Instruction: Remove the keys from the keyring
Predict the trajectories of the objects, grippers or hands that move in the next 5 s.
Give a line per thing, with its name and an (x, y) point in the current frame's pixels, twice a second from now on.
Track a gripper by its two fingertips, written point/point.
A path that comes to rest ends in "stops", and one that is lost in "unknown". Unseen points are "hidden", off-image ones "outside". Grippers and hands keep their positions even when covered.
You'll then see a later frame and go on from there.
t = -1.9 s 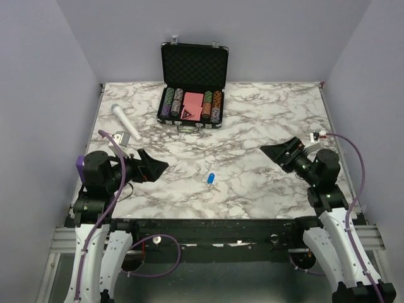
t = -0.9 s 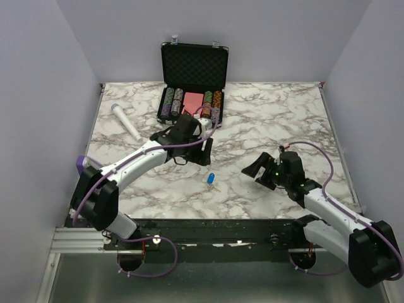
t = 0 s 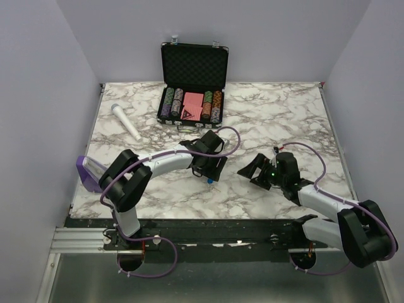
blue key tag: (211, 178) (211, 178) (214, 179) (214, 180) (214, 175) (215, 162) (218, 142) (220, 128) (222, 126) stops
small silver key with ring: (213, 187) (213, 188) (214, 189) (215, 188) (215, 182) (215, 172) (217, 156) (219, 142) (224, 138) stops
robot's left gripper: (207, 174)/(218, 180) (209, 177)/(216, 180) (212, 178)/(216, 180) (216, 178)/(216, 178) (215, 175)/(215, 175) (215, 163)/(215, 163) (219, 138)/(219, 138) (221, 128)/(221, 128) (222, 124)/(222, 124) stops
robot's right gripper: (238, 172)/(250, 180) (238, 172)/(250, 180) (238, 172)/(250, 180) (238, 172)/(250, 180) (235, 174)/(246, 180) (234, 168)/(240, 168) (238, 150)/(240, 143) (241, 137)/(238, 126) (236, 138)/(233, 129) (228, 138)/(226, 131) (225, 137)/(224, 133)

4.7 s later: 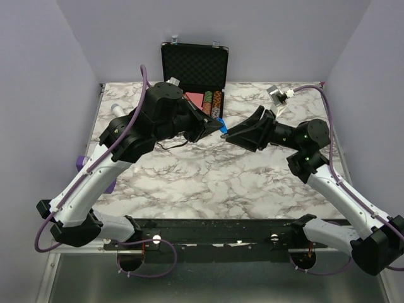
blue key tag: (222, 125) (220, 124) (220, 124) (220, 125) (219, 125) (219, 124) (218, 126) (218, 134) (217, 148) (209, 178) (203, 187)
small silver key with ring: (224, 136) (223, 136) (222, 137) (222, 140) (221, 141) (220, 139) (220, 141) (220, 144) (219, 155) (215, 183) (211, 192)
robot's left gripper: (222, 124)/(222, 124) (219, 122)/(219, 122) (220, 122)/(220, 122) (220, 123)/(220, 123) (218, 124)/(218, 124) (219, 123)/(219, 123) (218, 124)/(218, 124) (216, 125)/(217, 124) (185, 147)/(195, 138) (186, 157)/(193, 165) (198, 169)/(201, 177)
robot's right gripper: (226, 138)/(225, 132) (224, 137)/(223, 133) (223, 136)/(222, 133) (222, 136)/(222, 134) (221, 137)/(221, 135) (221, 137)/(221, 135) (221, 137)/(220, 136) (221, 137)/(221, 137) (220, 149)/(220, 149) (213, 181)/(213, 181) (206, 188)/(206, 188)

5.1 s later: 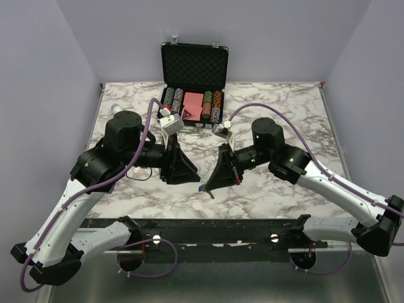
blue key tag: (202, 188) (201, 189) (201, 189) (201, 188) (198, 186) (197, 187) (196, 195) (200, 195) (202, 188) (202, 186) (200, 188)
robot's left gripper: (198, 171)/(201, 178) (203, 179)/(204, 184) (201, 182)/(202, 184) (205, 178)/(206, 180) (207, 180)/(207, 180) (206, 180)/(206, 180) (203, 188)/(203, 188) (208, 192)/(208, 192) (201, 182)/(205, 196) (201, 178)/(204, 189) (203, 181)/(204, 182)

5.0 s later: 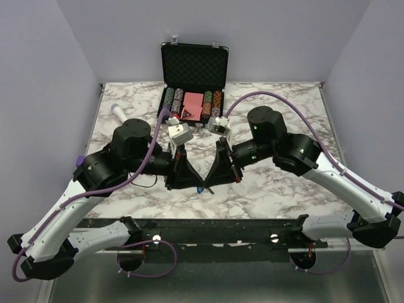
blue key tag: (200, 188) (201, 190) (202, 180) (202, 170) (204, 164) (204, 161) (203, 160) (202, 160) (202, 159) (200, 167) (203, 169)
small silver key with ring: (210, 189) (210, 191) (208, 174) (208, 164) (208, 158) hidden hidden hidden hidden (207, 163) (208, 167)
robot's left gripper: (203, 181)/(204, 182) (204, 183)/(204, 183) (203, 171)/(203, 171) (201, 161)/(201, 161) (202, 154)/(202, 154) (201, 151)/(201, 151) (200, 151)/(200, 151) (200, 150)/(200, 150) (201, 151)/(201, 151) (197, 149)/(205, 156) (192, 155)/(195, 161)
robot's right gripper: (204, 185)/(204, 185) (204, 185)/(204, 185) (204, 181)/(204, 170) (205, 155)/(207, 148) (203, 152)/(204, 146) (201, 151)/(201, 148) (201, 150)/(201, 149) (200, 149)/(201, 148) (200, 148)/(200, 148) (205, 157)/(205, 157) (207, 162)/(207, 162)

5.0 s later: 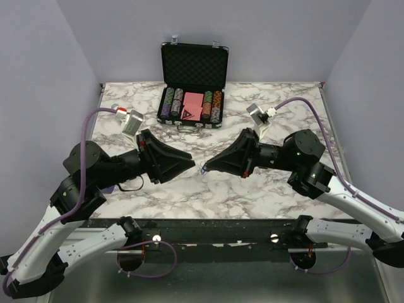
blue key tag: (203, 169) (203, 170) (203, 169) (201, 172) (200, 176) (197, 186) hidden (196, 208) (202, 233) stops
small silver key with ring: (208, 167) (209, 166) (208, 165) (208, 167) (208, 171) (207, 183) (206, 193) (202, 189) (201, 176) (205, 164) (215, 164)
robot's left gripper: (192, 155)/(195, 160) (196, 153)/(198, 158) (202, 155)/(203, 159) (207, 160)/(207, 160) (206, 165)/(206, 165) (206, 181)/(206, 181) (205, 192)/(205, 192) (206, 192)/(206, 204) (188, 173)/(194, 188) (171, 181)/(185, 179) (182, 214)/(197, 211)
robot's right gripper: (207, 162)/(207, 162) (208, 160)/(208, 160) (207, 160)/(207, 160) (207, 160)/(207, 160) (207, 163)/(207, 163) (204, 177)/(204, 177) (203, 187)/(203, 187) (199, 182)/(199, 182) (200, 172)/(200, 172) (205, 159)/(205, 159) (215, 159)/(215, 159)

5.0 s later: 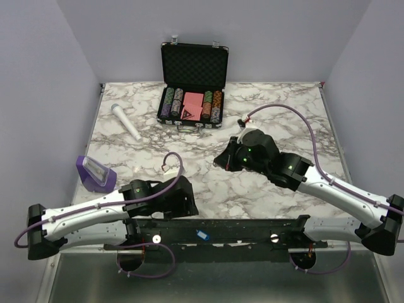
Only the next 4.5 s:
blue key tag: (203, 235) (203, 235) (203, 235) (205, 233) (208, 213) (200, 187) (201, 185) (201, 185) hidden (193, 187)
small silver key with ring: (215, 164) (220, 170) (220, 170) (219, 170) (210, 175) (203, 181) (201, 182) (203, 177) (212, 172) (220, 172)
robot's left gripper: (183, 214)/(197, 212) (193, 227)/(205, 226) (195, 230)/(203, 229) (200, 231)/(200, 231) (208, 208)/(208, 208) (198, 182)/(198, 182) (202, 181)/(202, 181) (201, 180)/(201, 180) (199, 173)/(199, 173) (181, 165)/(202, 163)
robot's right gripper: (215, 159)/(215, 159) (220, 165)/(220, 165) (220, 165)/(220, 165) (220, 165)/(220, 165) (212, 169)/(212, 169) (201, 177)/(201, 177) (199, 178)/(199, 178) (201, 173)/(201, 173) (212, 167)/(212, 167) (221, 166)/(221, 166)

